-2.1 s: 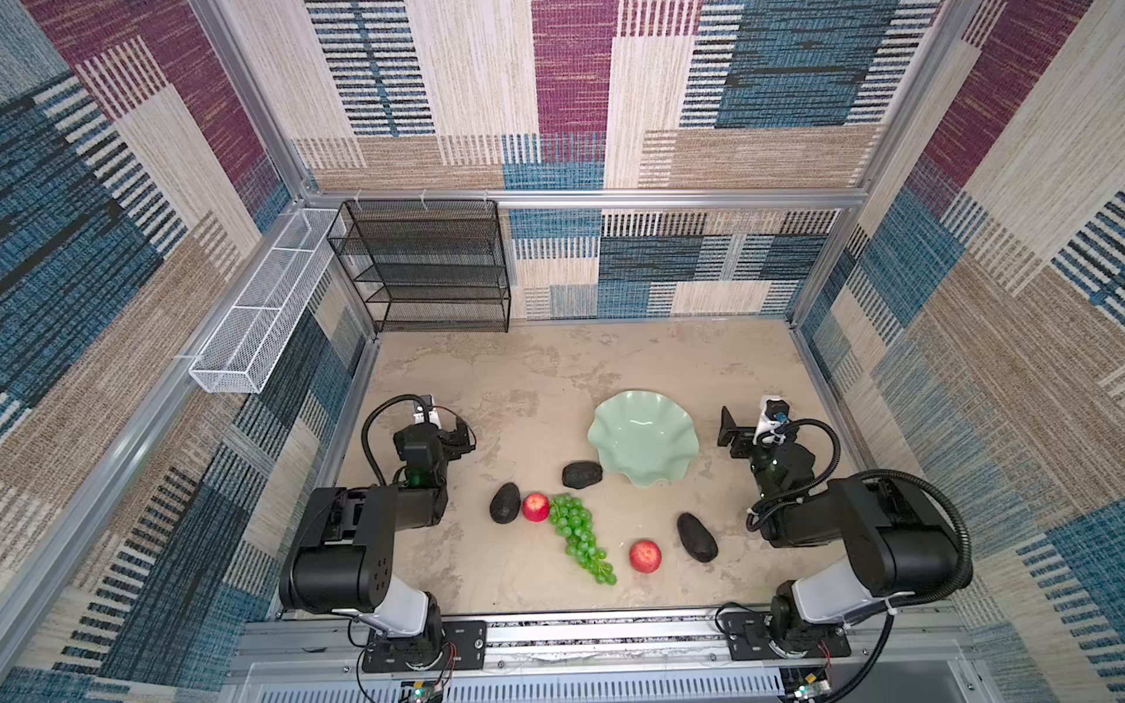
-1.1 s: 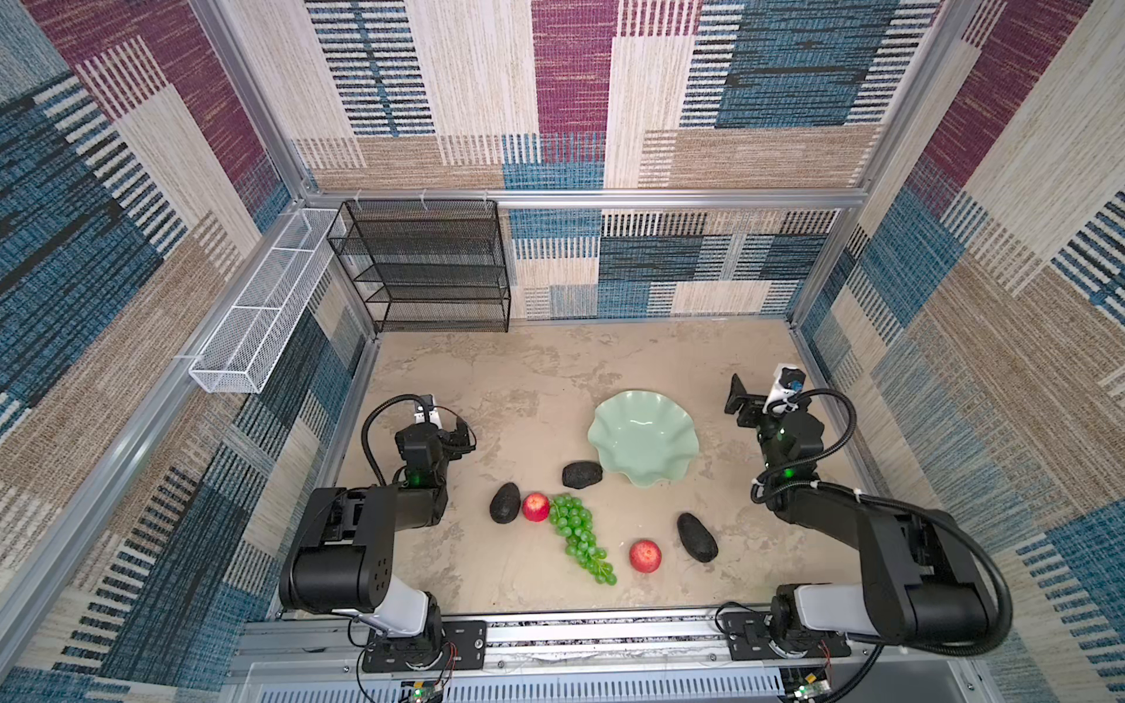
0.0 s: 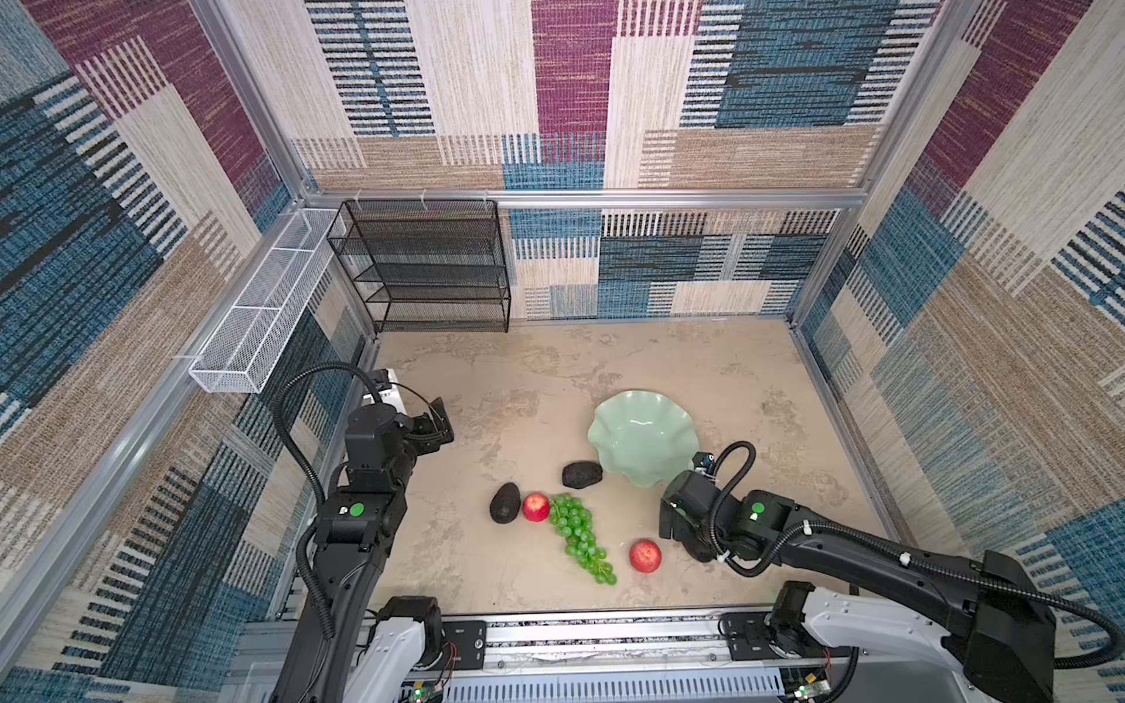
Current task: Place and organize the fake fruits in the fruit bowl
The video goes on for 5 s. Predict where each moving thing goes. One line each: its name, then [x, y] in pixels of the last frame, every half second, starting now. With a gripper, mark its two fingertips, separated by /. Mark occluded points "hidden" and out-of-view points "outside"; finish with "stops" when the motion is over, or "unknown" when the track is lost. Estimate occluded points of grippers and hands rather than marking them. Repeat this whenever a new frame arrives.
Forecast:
long dark avocado: [698, 536] [695, 529] [669, 486] [636, 439] [630, 441] stops
dark oval avocado: [504, 503] [504, 503] [504, 503] [504, 503] [504, 503] [504, 503] [506, 492] [515, 468] [625, 401] [662, 422] [659, 437]
robot's left gripper: [387, 414]/[440, 401] [390, 417]/[442, 404] [393, 419]/[443, 405] [399, 420]/[448, 406] [434, 448]/[473, 436] [473, 501]/[512, 491] [483, 510]/[515, 503] [500, 471]/[523, 467] [613, 402]/[635, 407] [654, 432]/[674, 439] [644, 431]/[673, 439]
robot's right gripper: [661, 516]/[707, 520] [680, 536]/[708, 541] [660, 463]/[685, 467] [623, 434]/[644, 434] [614, 432]/[647, 432] [626, 385]/[667, 386] [628, 393]/[668, 394] [632, 393]/[672, 394] [694, 413]/[730, 424] [710, 423]/[746, 438] [696, 416]/[736, 428]

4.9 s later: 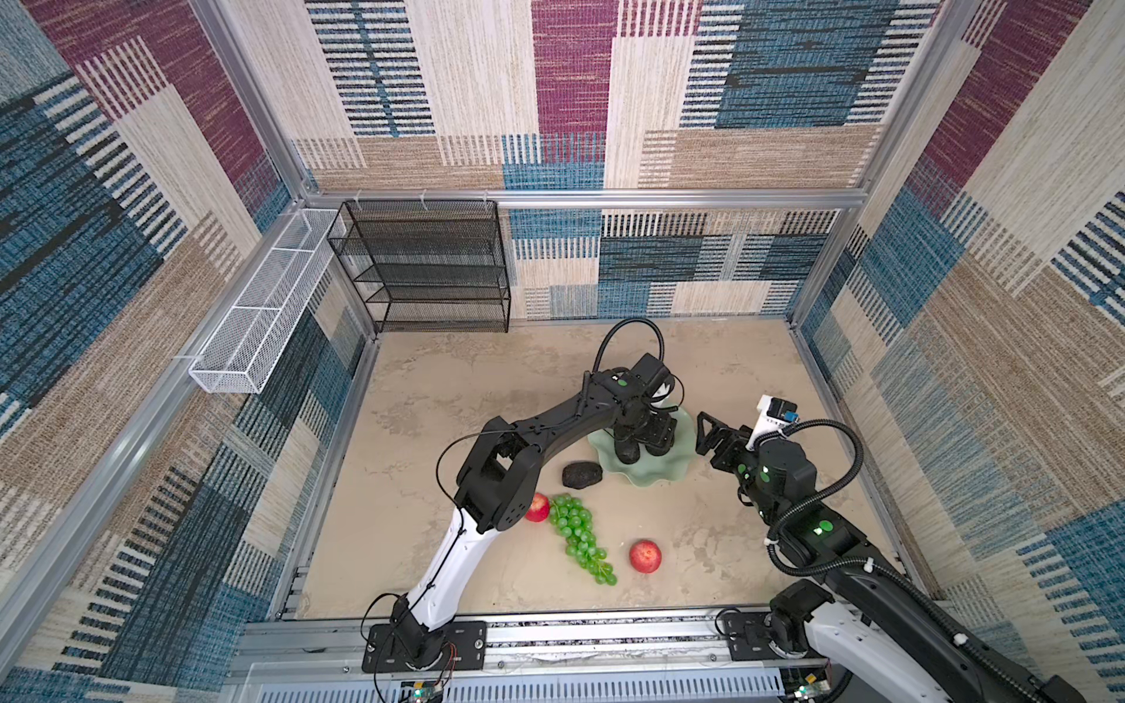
red apple: [645, 555] [645, 555] [645, 554] [643, 547] hidden hidden [654, 460] stops
robot's left gripper: [645, 435]/[674, 443] [572, 392]/[606, 394] [484, 411]/[521, 403] [475, 416]/[512, 407] [471, 429]/[507, 420] [480, 467]/[514, 457] [501, 496]/[535, 488] [512, 514]/[546, 509] [513, 499]/[538, 496] [591, 417]/[615, 420] [631, 419]/[653, 423]
robot's right gripper: [700, 415]/[739, 428] [651, 484]/[686, 484] [626, 548]/[660, 545] [632, 526]/[655, 526] [644, 434]/[666, 436] [641, 450]/[663, 451] [634, 429]/[668, 432] [644, 412]/[682, 416] [646, 415]/[684, 419] [666, 427]/[704, 435] [675, 432]/[713, 441]

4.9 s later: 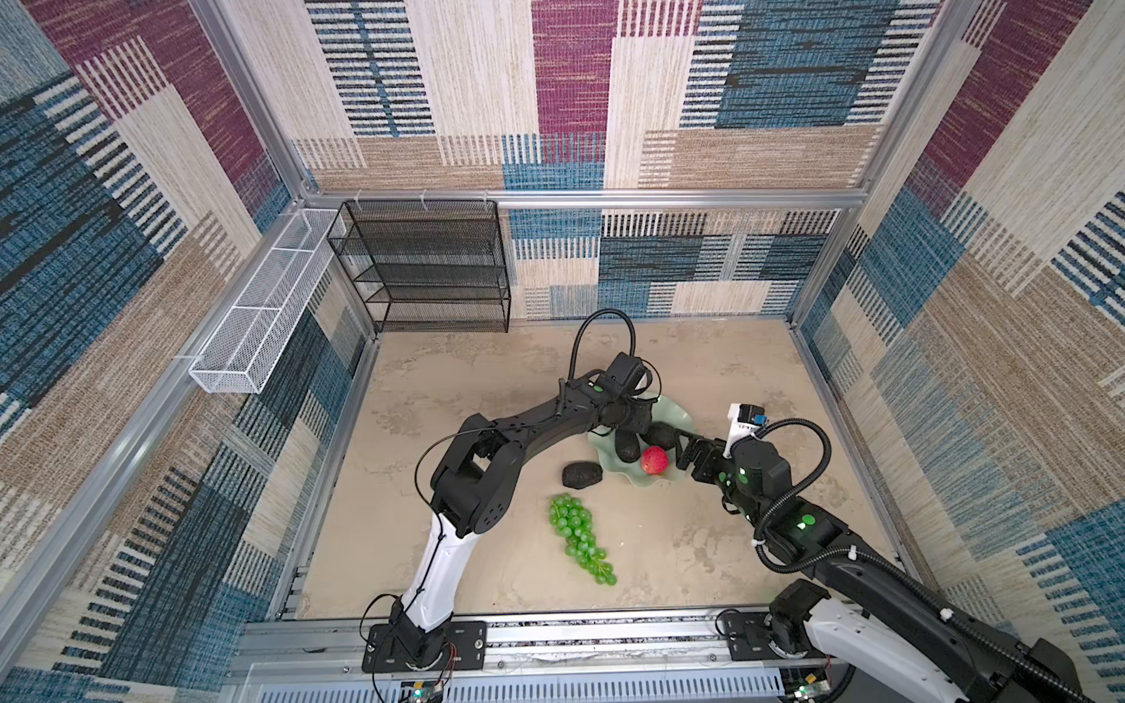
dark blunt avocado: [582, 473] [582, 473] [582, 473] [580, 476] [575, 483] [575, 467] [591, 415] [615, 455] stops
robot's left gripper: [630, 416]/[652, 421] [616, 404]/[648, 409] [462, 414]/[499, 402] [415, 459]/[450, 437] [416, 464]/[450, 441] [417, 464]/[451, 442] [419, 464]/[453, 442] [426, 464]/[458, 441] [443, 468]/[472, 447] [516, 500]/[548, 489] [551, 526]/[589, 520]
robot's right gripper: [676, 432]/[713, 441] [664, 418]/[704, 421] [582, 447]/[611, 424] [566, 476]/[586, 447] [566, 486]/[583, 456] [559, 473]/[570, 456] [575, 410]/[592, 397] [602, 452]/[619, 441] [599, 447]/[629, 430] [620, 426]/[661, 417] [632, 431]/[673, 425]

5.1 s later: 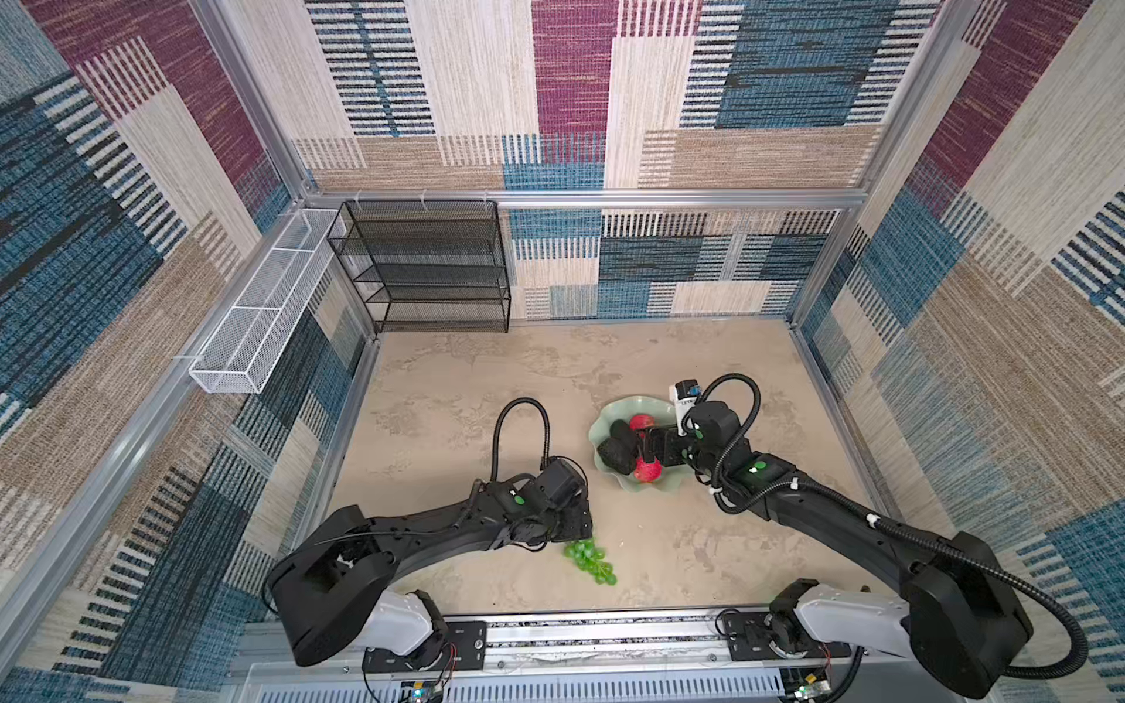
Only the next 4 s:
green grape bunch: [580, 536] [592, 505] [610, 473] [643, 445] stops
robot's left gripper: [554, 529]/[590, 523] [572, 510]/[585, 509] [599, 444]/[614, 449] [638, 421]/[652, 426] [615, 401]/[656, 413] [450, 421]/[500, 420] [407, 448]/[454, 439] [411, 443]/[456, 436] [420, 425]/[464, 421]
robot's right gripper: [635, 432]/[676, 426] [644, 430]/[684, 427] [664, 422]/[703, 426] [691, 416]/[729, 425] [689, 417]/[728, 426] [708, 404]/[753, 413] [735, 415]/[783, 426] [733, 407]/[781, 413] [730, 400]/[776, 404]

